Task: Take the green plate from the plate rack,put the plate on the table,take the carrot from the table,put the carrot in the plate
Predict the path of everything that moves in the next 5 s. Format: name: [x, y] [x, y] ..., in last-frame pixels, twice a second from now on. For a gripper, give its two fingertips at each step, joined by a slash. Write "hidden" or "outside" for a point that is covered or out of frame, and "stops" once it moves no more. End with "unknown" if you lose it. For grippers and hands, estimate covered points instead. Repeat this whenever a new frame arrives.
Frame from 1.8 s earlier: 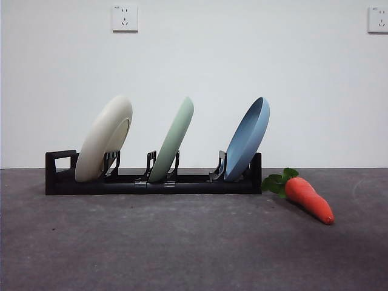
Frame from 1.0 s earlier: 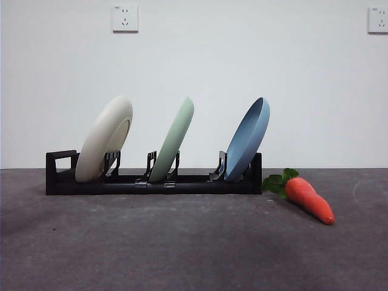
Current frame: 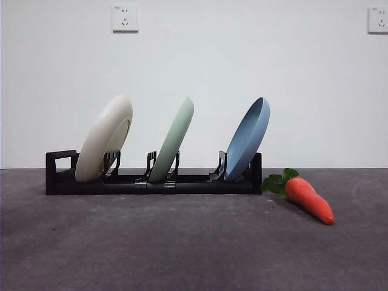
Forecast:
green plate: [172, 140] [172, 140] [172, 140] [172, 140] [173, 137] [180, 96] [147, 50] [163, 157] [169, 209] [169, 216] [169, 216]
left gripper: outside outside [150, 61]/[190, 36] [175, 110]/[212, 103] [187, 109]/[201, 110] [188, 64]/[200, 67] [174, 13]/[181, 20] [177, 147]/[183, 160] [171, 213]/[178, 231] [185, 113]/[210, 122] outside
right gripper: outside outside outside outside outside outside outside outside outside [316, 76]/[367, 102] [294, 146]/[344, 158]

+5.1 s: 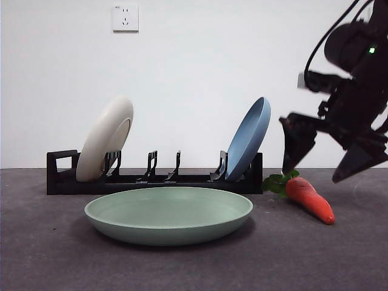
orange carrot with green leaves: [300, 195] [300, 187] [297, 138] [176, 165] [166, 202] stops
right gripper: [285, 175]/[334, 181] [288, 187]/[315, 184] [282, 140]/[307, 132] [164, 165]/[190, 161] [155, 202]/[188, 198] [236, 59]/[293, 105] outside outside outside outside outside

